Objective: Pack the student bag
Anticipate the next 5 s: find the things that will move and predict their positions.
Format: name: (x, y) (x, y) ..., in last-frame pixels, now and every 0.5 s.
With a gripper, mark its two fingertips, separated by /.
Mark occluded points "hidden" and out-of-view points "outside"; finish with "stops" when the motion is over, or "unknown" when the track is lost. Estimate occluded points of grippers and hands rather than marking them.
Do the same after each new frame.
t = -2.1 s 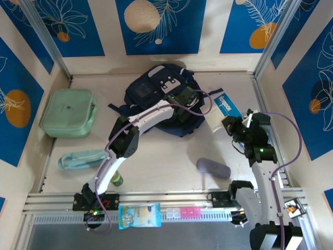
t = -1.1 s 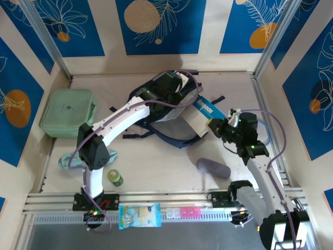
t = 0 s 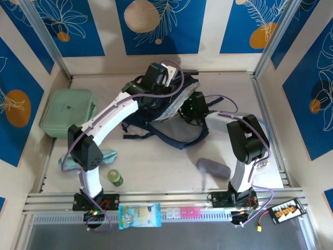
robot's left gripper: (171, 89)/(171, 89) (170, 89)/(170, 89) (170, 91)/(170, 91) (156, 102)/(169, 104) (130, 118)/(141, 112) (134, 120)/(138, 117) (139, 116)/(139, 116) (137, 117)/(138, 117) (145, 121)/(145, 121) (152, 117)/(153, 117) (152, 118)/(153, 118)
robot's right gripper: (177, 110)/(178, 110) (170, 105)/(172, 110) (183, 106)/(187, 116) (209, 121)/(215, 131) (199, 128)/(210, 138) (194, 128)/(204, 138) (190, 130)/(197, 136) (193, 112)/(199, 117) (200, 107)/(210, 112) (172, 124)/(179, 125) (163, 126)/(167, 126)

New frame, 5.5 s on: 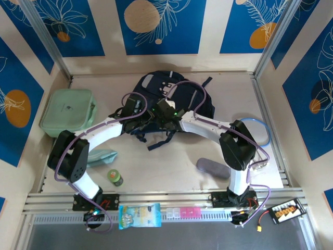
navy blue backpack: (172, 103) (173, 103) (173, 104) (173, 104) (172, 104) (171, 104) (165, 102) (159, 101) stops
robot's left gripper: (152, 118)/(153, 118) (153, 118)/(153, 118) (153, 118)/(153, 118) (153, 118)/(153, 118) (148, 120)/(148, 120) (144, 118)/(147, 115) (130, 115)/(138, 108) (137, 124)/(143, 117) (141, 120)/(142, 118) stops
robot's right gripper: (163, 122)/(168, 122) (166, 124)/(169, 124) (170, 127)/(174, 127) (172, 126)/(173, 126) (188, 134)/(189, 134) (193, 135)/(193, 135) (161, 131)/(161, 131) (153, 131)/(153, 131) (155, 131)/(155, 131) (167, 134)/(167, 134) (186, 128)/(186, 128)

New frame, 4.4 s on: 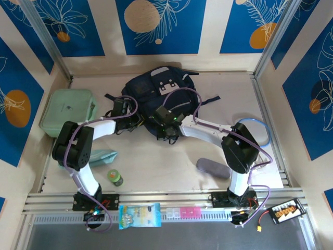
navy blue backpack: (160, 101) (161, 101) (156, 101) (151, 101) stops
robot's left gripper: (142, 121)/(142, 120) (142, 120)/(142, 120) (129, 120)/(136, 114) (122, 125)/(131, 118) (125, 128)/(132, 122) (126, 128)/(129, 126) (129, 128)/(130, 128) (122, 126)/(130, 122) (144, 118)/(154, 119) (153, 121)/(160, 126) (154, 123)/(157, 126)
robot's right gripper: (165, 134)/(165, 134) (183, 129)/(184, 129) (171, 125)/(172, 125) (144, 127)/(145, 127) (139, 130)/(139, 130) (145, 135)/(146, 135) (166, 128)/(166, 128) (171, 126)/(171, 126) (169, 125)/(170, 125) stops

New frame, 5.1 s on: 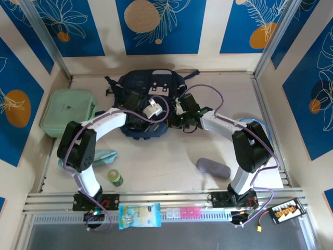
navy blue backpack: (149, 103) (149, 102) (149, 103) (150, 104) (150, 104) (150, 104) (150, 104) (149, 106) (147, 113) stops
robot's left gripper: (155, 123)/(157, 126) (155, 123)/(155, 123) (155, 122)/(155, 122) (150, 113)/(158, 123) (150, 104)/(159, 118) (154, 113)/(159, 125) (155, 116)/(156, 119) (155, 113)/(155, 113) (151, 121)/(151, 121) stops
robot's right gripper: (169, 124)/(170, 124) (175, 114)/(176, 115) (178, 107)/(179, 107) (182, 109)/(189, 111) (190, 115)/(203, 118) (189, 114)/(201, 119) (189, 115)/(199, 119) (187, 114)/(198, 118) (172, 97)/(180, 100) (171, 101)/(178, 102) (175, 108)/(177, 108)

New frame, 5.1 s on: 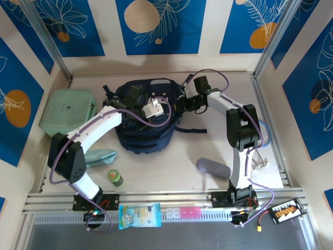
robot's left gripper: (151, 121)/(151, 121) (150, 121)/(150, 121) (150, 119)/(150, 119) (151, 118)/(151, 118) (152, 118)/(152, 118) (151, 118)/(151, 118) (152, 119)/(152, 119) (154, 121)/(154, 121) (155, 120)/(155, 120) (154, 119)/(154, 119) (161, 119)/(161, 119)
robot's right gripper: (175, 109)/(178, 109) (176, 109)/(176, 109) (174, 115)/(174, 115) (176, 115)/(178, 115) (173, 109)/(177, 109) (174, 111)/(175, 111) (174, 114)/(175, 115) (172, 127)/(174, 127) (171, 126)/(174, 126) (173, 126)/(173, 126) (168, 132)/(168, 132)

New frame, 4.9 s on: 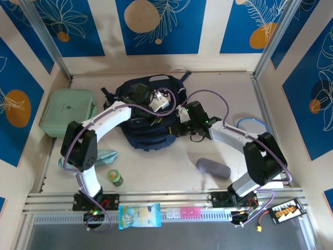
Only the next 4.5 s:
robot's left gripper: (160, 118)/(160, 118) (164, 117)/(164, 117) (161, 115)/(161, 115) (161, 115)/(161, 115) (150, 116)/(158, 121) (150, 133)/(160, 133) (156, 137)/(160, 136) (156, 132)/(161, 132) (158, 132)/(160, 132) (148, 134)/(148, 134)
robot's right gripper: (171, 131)/(171, 131) (168, 133)/(172, 132) (182, 112)/(189, 118) (171, 103)/(177, 113) (166, 110)/(168, 112) (164, 111)/(165, 113) (163, 110)/(164, 113) (162, 110)/(164, 113) (163, 110)/(164, 112) (166, 111)/(168, 113)

